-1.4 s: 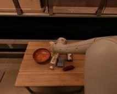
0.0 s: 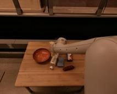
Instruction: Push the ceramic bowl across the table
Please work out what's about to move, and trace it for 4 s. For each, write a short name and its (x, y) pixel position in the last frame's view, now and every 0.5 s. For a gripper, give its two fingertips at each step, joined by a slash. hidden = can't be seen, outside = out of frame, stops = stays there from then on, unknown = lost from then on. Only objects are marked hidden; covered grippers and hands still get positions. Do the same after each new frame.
red ceramic bowl: (42, 56) (42, 56) (42, 56) (42, 56) (42, 56) (42, 55) (42, 54) (42, 54) (42, 53)
robot's right gripper: (51, 55)/(49, 44) (51, 55)/(49, 44) (50, 55)/(48, 45) (46, 55)/(45, 52) (46, 61)/(45, 61) (44, 65)/(43, 64) (39, 72)/(38, 72) (39, 66)/(39, 65) (42, 64)/(41, 64)

